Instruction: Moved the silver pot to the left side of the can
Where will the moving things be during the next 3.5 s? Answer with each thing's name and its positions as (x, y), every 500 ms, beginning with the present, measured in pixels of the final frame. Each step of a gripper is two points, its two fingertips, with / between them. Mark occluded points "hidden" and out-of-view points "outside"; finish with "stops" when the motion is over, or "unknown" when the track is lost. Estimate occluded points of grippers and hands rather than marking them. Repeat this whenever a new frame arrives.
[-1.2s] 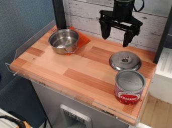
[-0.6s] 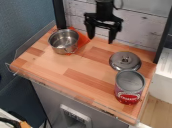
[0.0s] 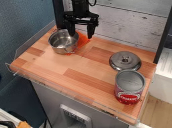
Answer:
silver pot: (64, 42) (64, 42) (64, 42) (64, 42) (64, 43) (70, 52) (78, 64) (83, 70)
black robot gripper: (72, 36)/(89, 38) (68, 39)/(85, 42) (68, 45)/(83, 48) (72, 47)/(80, 49) (74, 43)/(78, 44) (80, 51)/(85, 52) (89, 65)/(93, 67) (95, 73)/(100, 76)

